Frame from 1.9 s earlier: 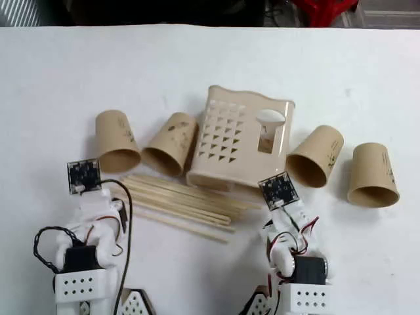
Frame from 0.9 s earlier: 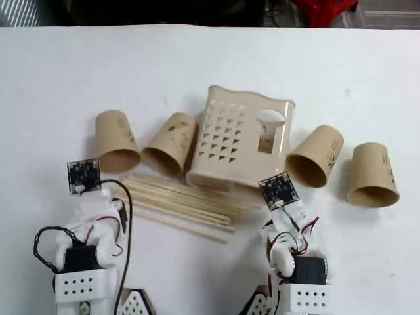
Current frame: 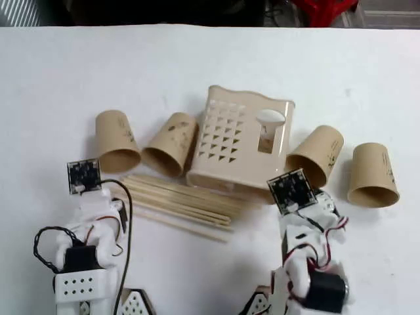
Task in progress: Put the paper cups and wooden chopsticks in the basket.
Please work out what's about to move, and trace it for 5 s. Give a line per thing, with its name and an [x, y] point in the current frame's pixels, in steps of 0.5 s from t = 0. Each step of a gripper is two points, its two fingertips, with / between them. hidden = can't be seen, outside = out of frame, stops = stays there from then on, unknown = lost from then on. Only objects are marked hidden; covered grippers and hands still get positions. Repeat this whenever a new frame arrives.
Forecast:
beige plastic basket: [241, 143] [241, 143] [241, 143] [241, 145] [242, 152] [249, 138] [242, 92] [236, 69] [233, 85] [233, 101] [233, 113]
brown paper cup: [315, 157] [315, 157] [315, 157] [315, 157] [319, 157] [328, 157] [327, 155] [325, 154] stops
brown paper cup: [117, 142] [117, 142] [117, 142] [115, 142] [108, 143] stops
brown paper cup: [170, 144] [170, 144] [170, 144] [168, 145] [160, 149] stops
right gripper: [299, 193]/[306, 190] [293, 166]/[307, 162] [280, 144]/[301, 140] [269, 128]/[295, 123] [270, 127]/[293, 123] [276, 109]/[300, 102] [274, 65]/[301, 56] [272, 47]/[298, 33] [270, 69]/[291, 53] [269, 89]/[289, 78] [270, 105]/[288, 94]

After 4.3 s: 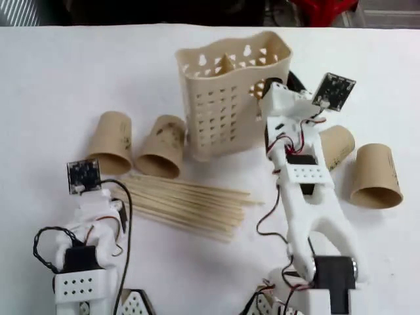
beige plastic basket: [233, 96] [233, 109] [236, 117] [241, 124] [246, 130] [248, 128] stops
right gripper: [269, 82]/[289, 71] [270, 99]/[288, 88] [271, 109]/[291, 104] [273, 117]/[296, 120] [275, 124]/[302, 135] [279, 123]/[309, 129] [280, 130]/[312, 130] [281, 143]/[313, 143] [288, 154]/[317, 153] [297, 178]/[320, 169] [388, 210]/[400, 192]

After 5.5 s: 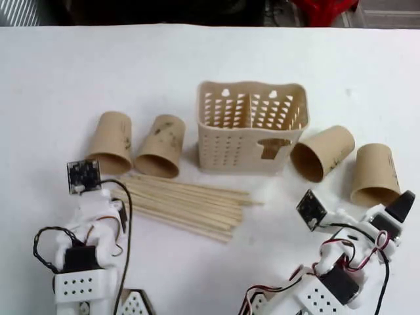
brown paper cup: [377, 177] [377, 177] [377, 177] [377, 177] [377, 177] [377, 177] [376, 178] [371, 185] [377, 195] [363, 153] [337, 106]
right gripper: [394, 209]/[411, 192] [387, 207]/[401, 190] [380, 209]/[394, 196] [381, 208]/[404, 195] [386, 201]/[417, 179] [385, 198]/[413, 172] [384, 197]/[398, 183] [387, 202]/[394, 196] [396, 201]/[403, 199] [385, 152]/[394, 151] [362, 100]/[375, 100]

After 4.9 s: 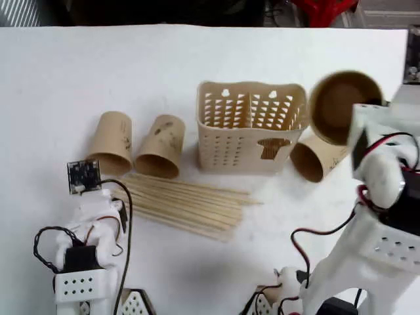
brown paper cup: [346, 108] [304, 95] [289, 84] [287, 93] [284, 99] [282, 103] [279, 107] stops
brown paper cup: [322, 154] [322, 154] [322, 154] [322, 154] [322, 154] [322, 154] [322, 154] [322, 154] [322, 154] [322, 154] [331, 156]
right gripper: [371, 103]/[383, 103] [329, 88]/[341, 88] [314, 77]/[325, 77] [310, 81]/[330, 82] [319, 104]/[345, 98] [332, 132]/[362, 118] [344, 160]/[379, 138] [337, 173]/[371, 150] [326, 181]/[357, 161] [321, 180]/[355, 168] [335, 178]/[376, 177]

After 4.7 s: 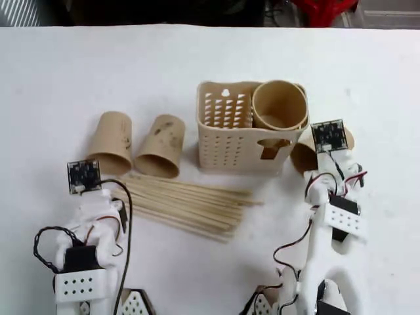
brown paper cup: [322, 154] [338, 157] [346, 154] [341, 152] [346, 161] [361, 175] [369, 180] [366, 129] [340, 123] [311, 119] [283, 116]
right gripper: [320, 177]/[358, 170] [345, 179]/[388, 182] [358, 172]/[405, 166] [347, 166]/[385, 146] [349, 175]/[373, 158] [368, 190]/[379, 184] [385, 182]/[394, 180] [385, 134]/[396, 132] [360, 126]/[370, 124] [333, 121]/[343, 120] [306, 116]/[316, 115]

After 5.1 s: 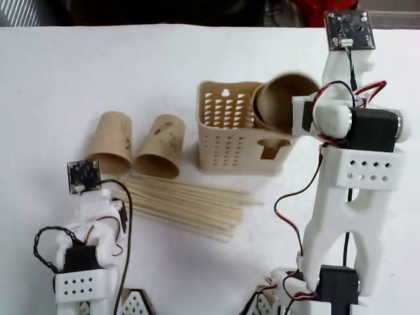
brown paper cup: [110, 143] [110, 143] [110, 143] [110, 143] [110, 143] [110, 143] [110, 143] [110, 143] [114, 142] [118, 140] [122, 138]
left gripper: [100, 213]/[106, 213] [100, 213]/[106, 213] [100, 213]/[106, 213] [100, 213]/[106, 213] [104, 213]/[111, 213] [116, 212]/[123, 212] [67, 168]/[74, 168] [62, 165]/[70, 169] [76, 161]/[83, 166] [92, 153]/[96, 158] [104, 147]/[107, 152]
right gripper: [306, 115]/[331, 114] [307, 111]/[361, 105] [307, 156]/[351, 152] [300, 190]/[323, 186] [294, 214]/[303, 211] [291, 218]/[297, 216] stops

